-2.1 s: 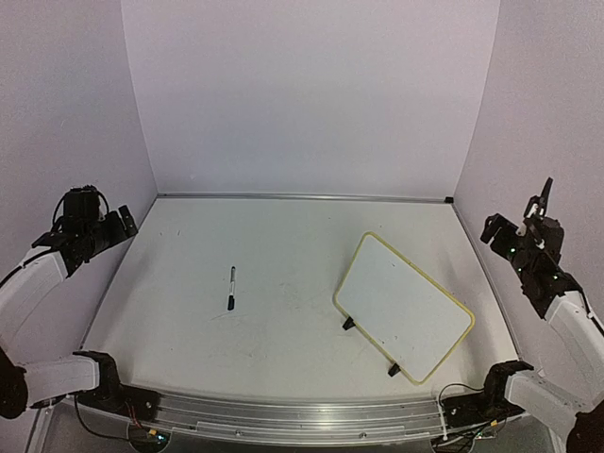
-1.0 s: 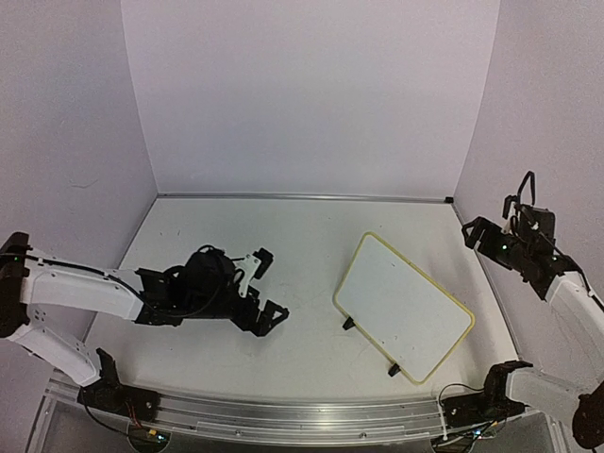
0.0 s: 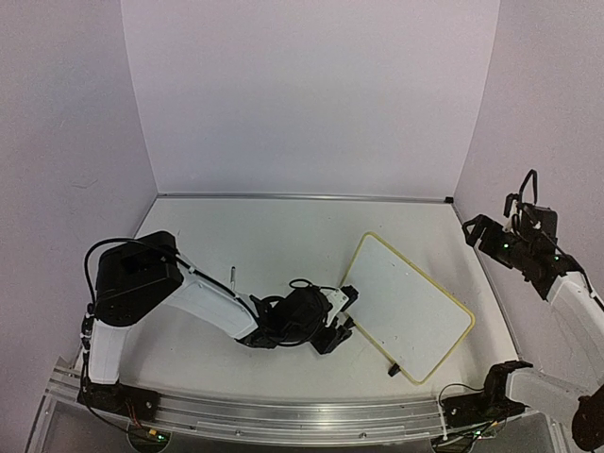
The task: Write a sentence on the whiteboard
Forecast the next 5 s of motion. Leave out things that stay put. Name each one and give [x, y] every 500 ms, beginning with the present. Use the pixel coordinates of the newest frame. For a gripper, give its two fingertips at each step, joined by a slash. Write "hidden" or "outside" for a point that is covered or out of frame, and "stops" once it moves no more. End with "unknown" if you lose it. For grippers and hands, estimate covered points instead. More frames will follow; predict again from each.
yellow-framed whiteboard: [400, 308] [400, 308] [397, 305] [371, 286] [333, 261] [318, 256] stops
left gripper: [340, 324]/[352, 332] [345, 321]/[357, 329] [345, 322]/[350, 325] [320, 312]/[325, 315] [289, 299]/[295, 301] [276, 297]/[285, 300] [260, 293]/[276, 301] [232, 285]/[248, 289] [220, 294]/[235, 296] [223, 304]/[236, 305] [226, 302]/[235, 303]

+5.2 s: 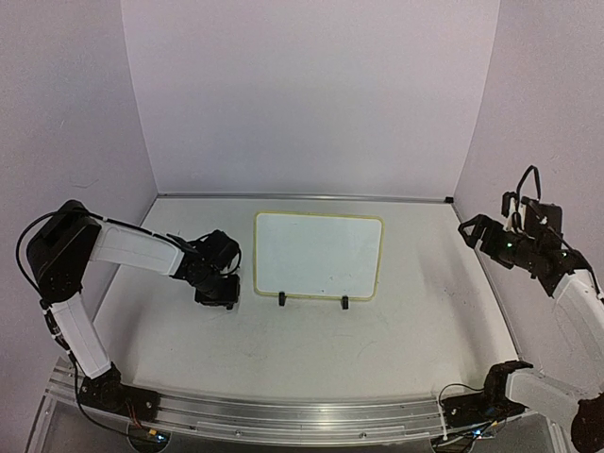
white marker pen: [232, 286] [224, 273] [252, 259] [288, 276] [294, 297] [294, 302] [294, 302] [294, 302] [294, 285] [294, 259] [297, 246]
dark blue marker cap: [230, 303] [219, 292] [237, 284] [262, 300] [267, 314] [267, 319] [267, 321] [266, 323] [264, 301] [261, 267] [256, 249]
left gripper: [227, 301]/[235, 302] [217, 290]/[223, 292] [237, 278]/[241, 283] [266, 293]/[267, 298] [271, 307]/[271, 313] [272, 309]/[272, 316] [271, 307]/[273, 315] [271, 305]/[274, 314] [268, 287]/[270, 295] [264, 261]/[265, 267] [258, 247]/[258, 253]
right gripper: [458, 228]/[465, 223] [444, 219]/[454, 212] [385, 224]/[394, 217] [320, 260]/[325, 254] [292, 293]/[291, 288] [285, 304]/[282, 299] [286, 306]/[283, 301] [286, 308]/[283, 303] [285, 290]/[283, 285] [284, 263]/[283, 257] [289, 248]/[289, 242]

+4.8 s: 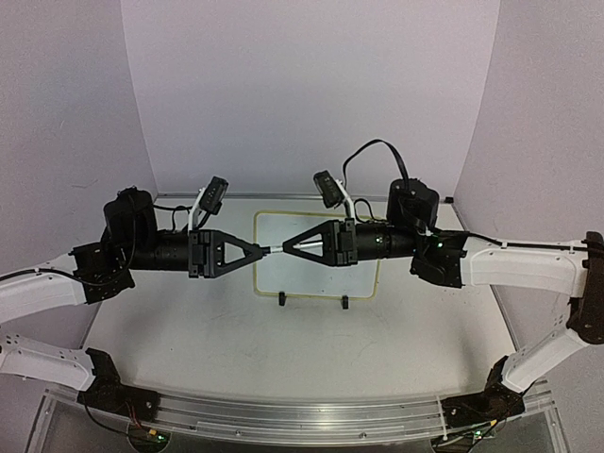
white marker pen: [293, 247] [301, 244] [317, 239] [329, 250] [333, 262] [335, 264] [329, 264] [312, 251] [307, 240] [303, 232] [296, 236]
dark blue marker cap: [260, 251] [251, 247] [245, 264] [237, 320] [236, 347] [244, 358] stops
left gripper: [262, 248]/[262, 254] [254, 245]/[254, 251] [249, 260]/[249, 267] [242, 317]/[243, 321] [240, 339]/[242, 344] [239, 319]/[248, 328] [242, 265]/[249, 273] [252, 227]/[255, 234] [257, 228]/[258, 233] [261, 231]/[260, 236] [259, 236]/[258, 240]
right gripper: [283, 250]/[283, 244] [297, 246]/[297, 240] [316, 241]/[316, 235] [323, 253]/[323, 247] [322, 265]/[322, 259] [323, 267]/[323, 261] [316, 265]/[316, 260] [299, 252]/[299, 247] [294, 241]/[294, 236] [289, 233]/[290, 227] [283, 237]/[283, 232]

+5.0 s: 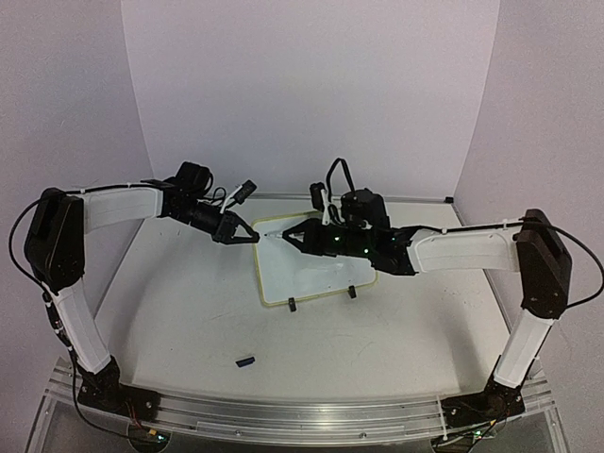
white marker pen: [295, 236] [290, 231] [290, 232] [293, 241] [294, 240] [292, 235] [290, 230] [291, 238] [292, 245] [293, 252] [300, 240]
right gripper: [282, 237]/[282, 232] [278, 232]/[278, 227] [277, 233]/[277, 228] [281, 242]/[281, 238] [281, 241]/[281, 237] [279, 236]/[279, 231] [277, 230]/[277, 226] [278, 238]/[278, 233] [279, 246]/[279, 241] [279, 253]/[279, 249] [286, 240]/[286, 236]

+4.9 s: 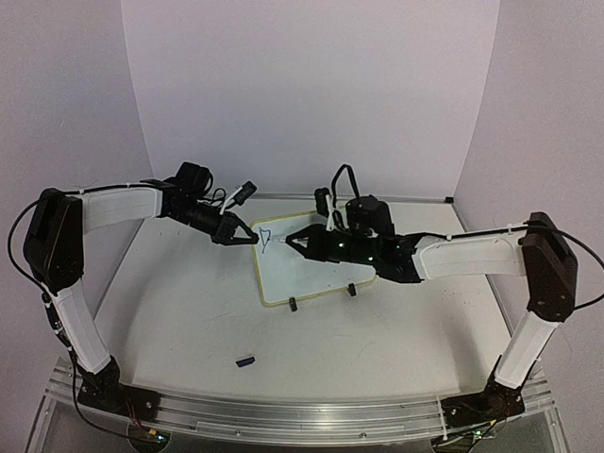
white marker pen: [299, 241] [301, 236] [299, 233] [301, 238] [304, 244] [305, 246] [304, 244] [304, 240] [306, 233] [313, 227] [321, 221]
right gripper: [285, 242]/[285, 237] [289, 236]/[289, 231] [286, 234]/[286, 229] [288, 239]/[289, 234] [291, 244]/[291, 239] [292, 246]/[293, 242] [291, 245]/[292, 240] [291, 240]/[292, 235] [294, 233]/[295, 228] [300, 227]/[301, 222] [309, 221]/[310, 215]

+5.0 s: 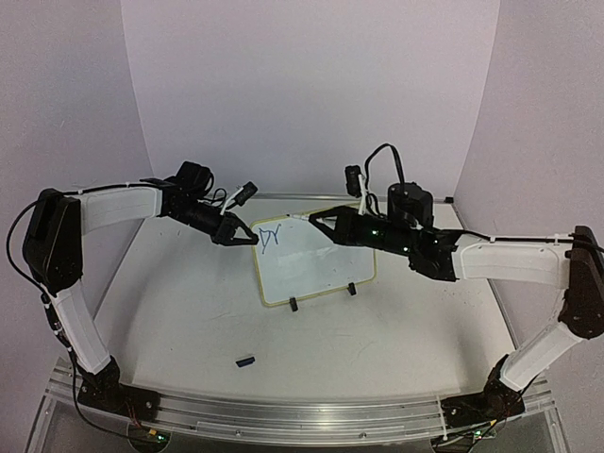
white marker pen: [321, 221] [319, 237] [315, 236] [314, 237] [315, 237] [315, 235] [313, 234] [314, 235] [317, 239] [322, 232] [325, 233]
right gripper: [309, 221]/[310, 215] [306, 239]/[306, 233] [301, 238]/[301, 232] [300, 239]/[300, 234] [302, 238]/[302, 233] [302, 236]/[302, 231] [300, 235]/[301, 230] [301, 236]/[301, 232] [304, 240]/[304, 235] [310, 233]/[310, 228] [312, 234]/[312, 229]

